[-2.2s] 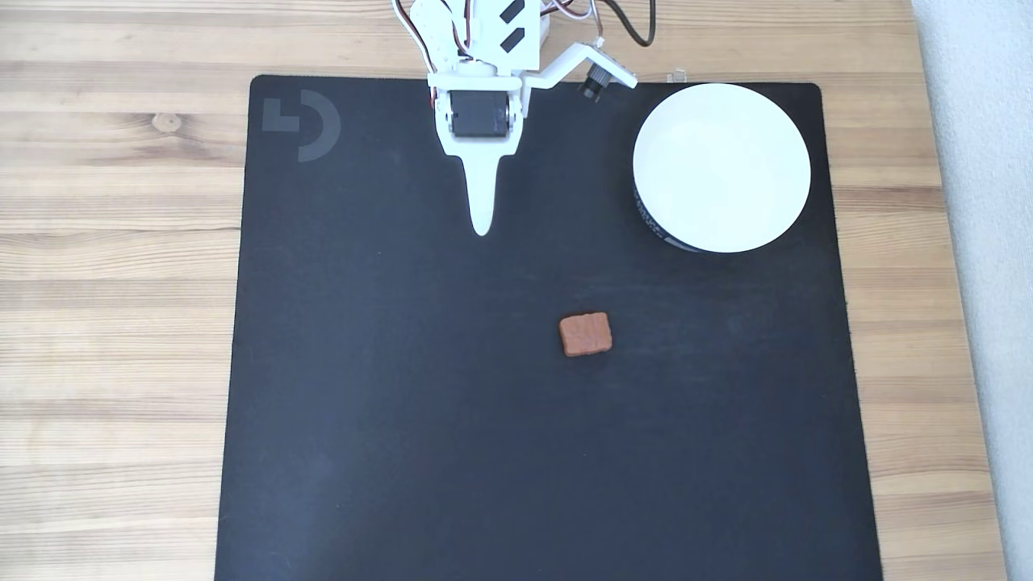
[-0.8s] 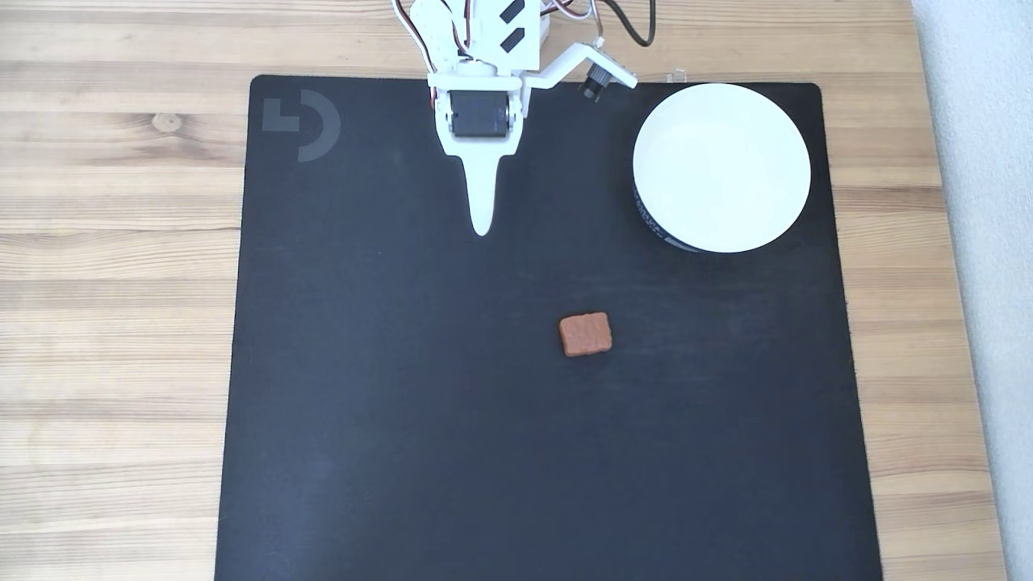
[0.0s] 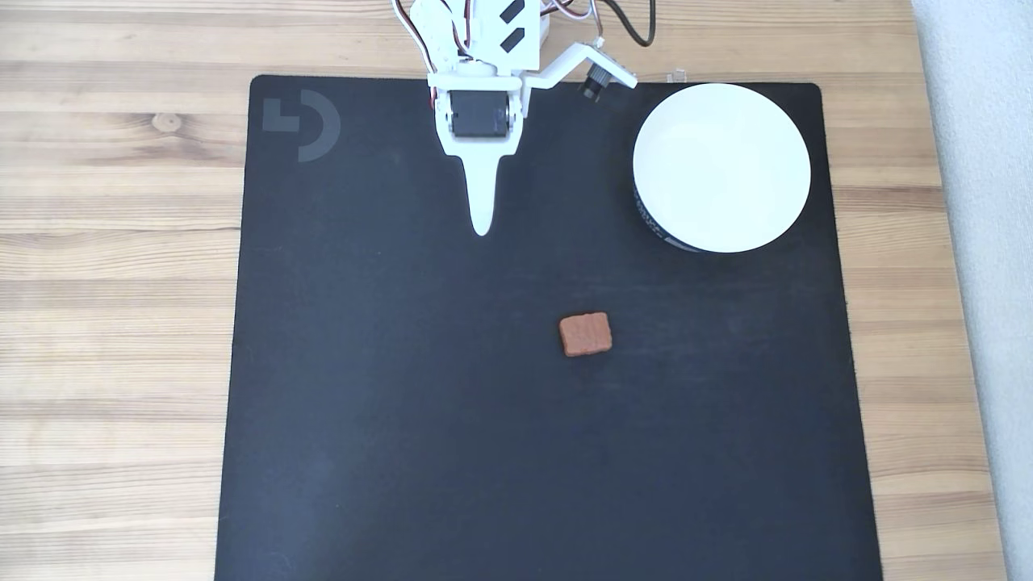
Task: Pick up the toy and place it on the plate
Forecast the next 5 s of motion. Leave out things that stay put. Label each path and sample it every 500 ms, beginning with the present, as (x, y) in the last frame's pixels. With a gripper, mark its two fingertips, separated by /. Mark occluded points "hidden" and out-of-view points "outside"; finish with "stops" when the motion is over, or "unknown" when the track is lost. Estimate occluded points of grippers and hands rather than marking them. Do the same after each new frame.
gripper: (480, 233)/(480, 233) (480, 233)/(480, 233) (480, 233)/(480, 233) (480, 233)/(480, 233) (480, 233)/(480, 233) (484, 218)/(484, 218) (543, 272)/(543, 272) (595, 358)/(595, 359) (614, 357)/(614, 357) (609, 331)/(609, 331) (601, 313)/(613, 342)

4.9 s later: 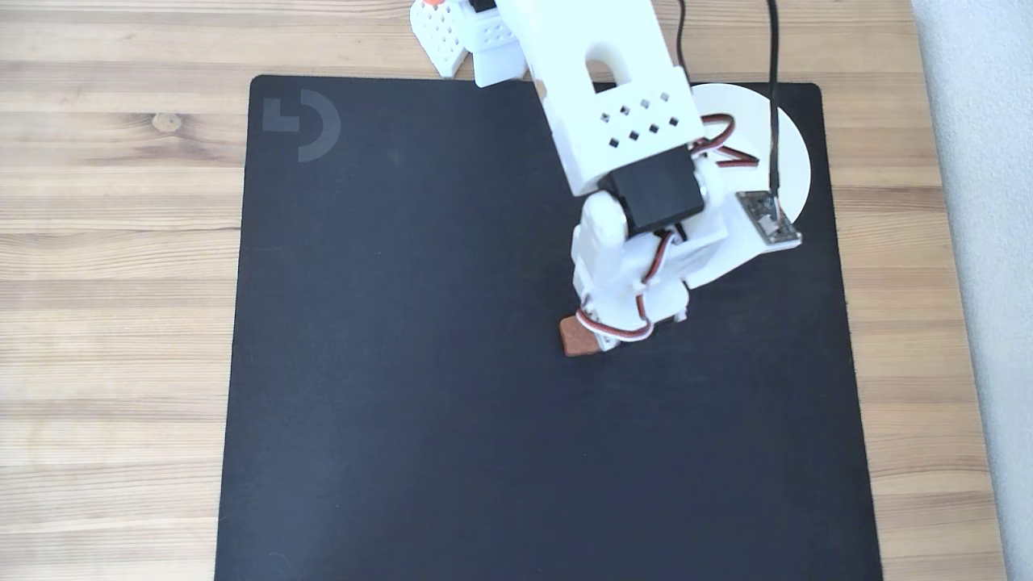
brown toy block: (586, 334) (586, 334) (586, 334) (586, 334) (586, 334) hidden hidden hidden hidden hidden (910, 221)
gripper: (606, 322)/(606, 323) (607, 318)/(630, 378) (597, 313)/(606, 376) (596, 309)/(598, 373) (586, 289)/(590, 353) (584, 287)/(588, 350) (573, 300)/(575, 357) (569, 299)/(570, 348) (571, 307)/(571, 322) (654, 313)/(659, 329) (894, 232)/(912, 241)

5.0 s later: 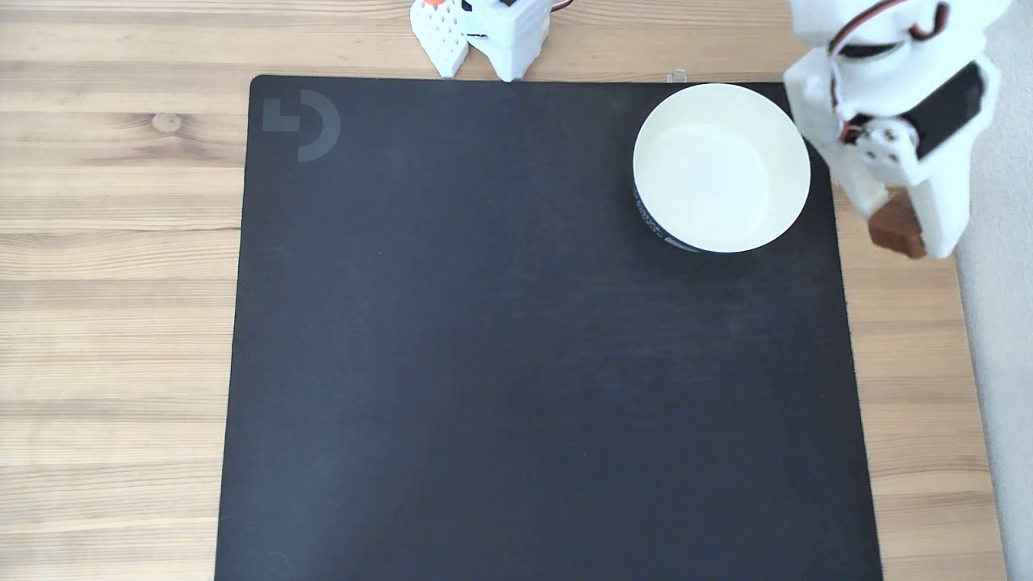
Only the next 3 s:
brown toy block: (910, 221) (830, 139) (710, 142) (712, 168) (713, 194) (713, 205) (713, 205)
gripper: (894, 232)/(912, 241) (819, 154)/(832, 160) (706, 148)/(713, 155) (699, 152)/(710, 163) (715, 180)/(717, 182) (508, 251)/(508, 251) (492, 238)/(492, 238)

